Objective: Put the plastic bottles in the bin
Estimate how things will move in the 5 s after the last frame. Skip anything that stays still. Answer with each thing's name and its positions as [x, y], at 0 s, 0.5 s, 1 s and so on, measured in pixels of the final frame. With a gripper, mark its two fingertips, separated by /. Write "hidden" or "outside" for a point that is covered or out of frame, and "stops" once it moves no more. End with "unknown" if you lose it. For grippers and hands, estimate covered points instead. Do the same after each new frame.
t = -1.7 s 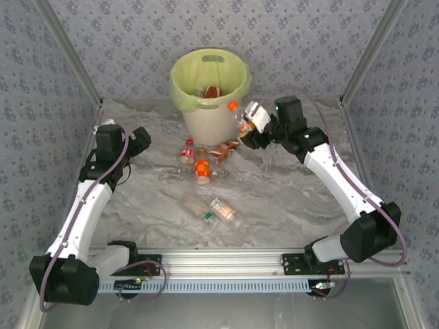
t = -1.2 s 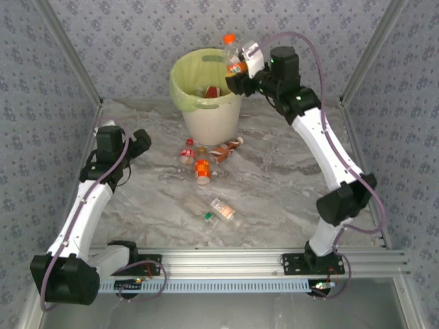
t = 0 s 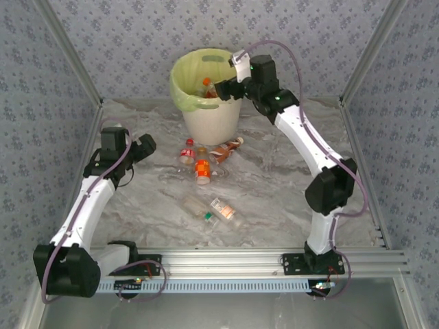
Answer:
red-capped cola bottle: [187, 153] [187, 153] [187, 153] [187, 153] [189, 151] [185, 150] [179, 150] [163, 138] [157, 98] [179, 58] [202, 57]
robot's left gripper: [128, 155]/[149, 142] [138, 157]/[158, 146] [156, 164]/[176, 154] [171, 167]/[191, 161] [175, 165]/[192, 162] [176, 163]/[189, 162] [171, 166]/[184, 166] [154, 153]/[168, 151] [145, 111]/[160, 108] [173, 71]/[188, 73] [189, 64]/[202, 69]
robot's right gripper: [219, 83]/[240, 73] [244, 100]/[271, 96] [269, 118]/[296, 122] [287, 121]/[313, 132] [289, 122]/[313, 134] [287, 123]/[311, 134] [275, 122]/[299, 130] [265, 124]/[290, 129] [257, 124]/[282, 126] [257, 122]/[281, 124] [261, 122]/[286, 124]

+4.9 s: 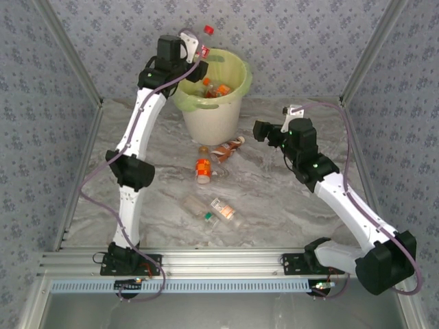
red-capped cola bottle: [202, 51] [200, 83] [202, 91] stops
clear bottle with white label: [226, 212] [226, 212] [226, 212] [226, 212] [226, 212] [226, 212] [231, 208] [233, 190] [234, 164] [234, 137] [231, 106]
robot's left gripper: [188, 60]/[203, 65] [185, 57]/[207, 69] [188, 65]/[210, 74] [173, 62]/[199, 67] [163, 99]/[187, 95] [142, 128]/[165, 119] [134, 137]/[157, 126] [133, 139]/[156, 127] [133, 143]/[155, 131] [134, 146]/[156, 133] [136, 151]/[157, 138]
robot's right gripper: [259, 122]/[285, 124] [263, 124]/[289, 127] [263, 126]/[289, 128] [255, 140]/[280, 139] [237, 168]/[260, 161] [223, 207]/[241, 192] [225, 216]/[239, 204] [231, 208]/[244, 200] [234, 195]/[247, 188] [232, 157]/[246, 152] [224, 91]/[238, 86]

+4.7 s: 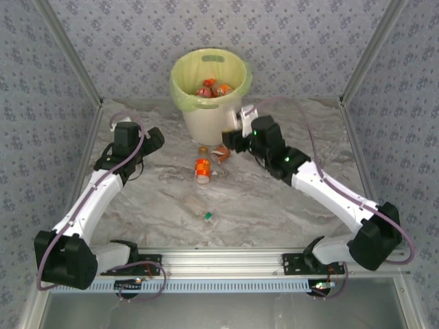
clear bottle with white label: [234, 126] [229, 93] [224, 59] [221, 71] [217, 82] [215, 89] stops
clear bottle with green neck band: [199, 210] [199, 210] [199, 210] [199, 210] [199, 210] [199, 210] [199, 210] [193, 206] [184, 198] [166, 172] [157, 114]
robot's left gripper: [134, 147]/[156, 135] [135, 152]/[157, 139] [134, 154]/[155, 141] [136, 157]/[156, 143] [153, 184]/[172, 169] [169, 206]/[191, 193] [180, 211]/[202, 200] [187, 210]/[201, 204] [178, 194]/[189, 189] [157, 168]/[168, 162] [142, 104]/[154, 98]
robot's right gripper: [226, 131]/[240, 127] [222, 78]/[236, 74] [215, 61]/[229, 60] [212, 60]/[231, 58] [219, 79]/[245, 73] [241, 128]/[266, 121] [251, 143]/[277, 136] [255, 146]/[281, 140] [252, 139]/[278, 134] [275, 128]/[301, 131] [277, 131]/[303, 136]

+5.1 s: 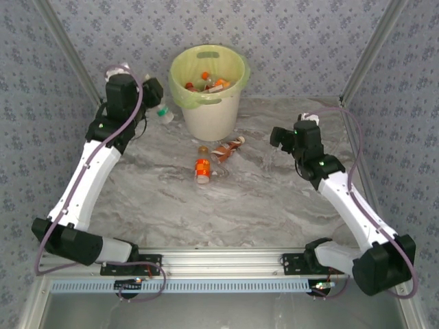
clear bottle with green neck band: [157, 99] [174, 56] [197, 74] [212, 83] stops
brown coffee bottle: [227, 149] [227, 149] [227, 149] [227, 149] [227, 149] [227, 149] [227, 149] [228, 150] [231, 151] [241, 144] [254, 120]
robot's left gripper: [142, 90]/[154, 84] [160, 45]/[172, 40] [171, 51]/[195, 44] [164, 48]/[191, 43] [185, 73]/[212, 75] [150, 91]/[178, 88] [138, 144]/[161, 133] [136, 159]/[158, 145] [139, 161]/[160, 148] [145, 159]/[166, 147] [158, 164]/[178, 153]
robot's right gripper: [279, 131]/[304, 138] [271, 135]/[297, 138] [278, 133]/[305, 139] [282, 130]/[308, 137] [277, 131]/[300, 138] [252, 135]/[271, 145] [225, 137]/[245, 147] [218, 143]/[237, 154] [224, 149]/[239, 157] [238, 156]/[249, 161] [253, 130]/[264, 134]

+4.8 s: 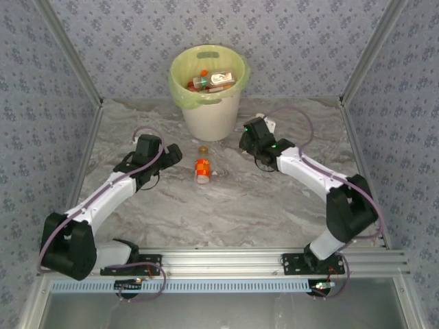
brown coffee bottle: [252, 135] [258, 99] [241, 68] [224, 72] [215, 84] [206, 87] stops
orange-label juice bottle with gold cap: [202, 165] [202, 165] [202, 165] [202, 165] [202, 165] [202, 165] [202, 165] hidden hidden hidden [201, 105]
robot's left gripper: [154, 162]/[175, 152] [159, 163]/[179, 153] [161, 162]/[181, 152] [162, 166]/[182, 156] [166, 166]/[185, 157] [186, 167]/[208, 163] [189, 171]/[212, 172] [194, 173]/[208, 175] [197, 168]/[210, 170] [200, 154]/[213, 156] [194, 117]/[208, 119]
robot's right gripper: [247, 140]/[258, 144] [251, 109]/[264, 111] [232, 77]/[244, 77] [216, 63]/[234, 63] [227, 71]/[252, 71] [248, 103]/[274, 102] [259, 116]/[285, 118] [262, 120]/[289, 122] [265, 121]/[291, 124] stops

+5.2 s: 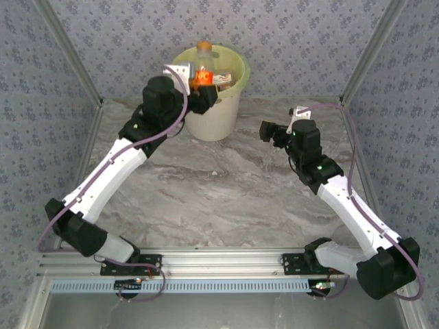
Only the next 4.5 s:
orange-label juice bottle with gold cap: [204, 73] [203, 48] [196, 27] [208, 47] [220, 66] [228, 78] stops
robot's left gripper: [200, 85]/[214, 87] [197, 61]/[211, 59] [192, 40]/[205, 38] [201, 62]/[221, 59] [198, 61]/[219, 60] [173, 71]/[198, 72] [115, 101]/[145, 94] [97, 158]/[121, 146] [114, 159]/[138, 153] [118, 163]/[142, 158]
robot's right gripper: [267, 122]/[293, 126] [275, 124]/[301, 129] [280, 126]/[306, 133] [283, 128]/[309, 136] [284, 128]/[309, 137] [287, 131]/[312, 140] [299, 134]/[323, 145] [307, 141]/[331, 151] [298, 146]/[323, 152] [300, 157]/[324, 162]

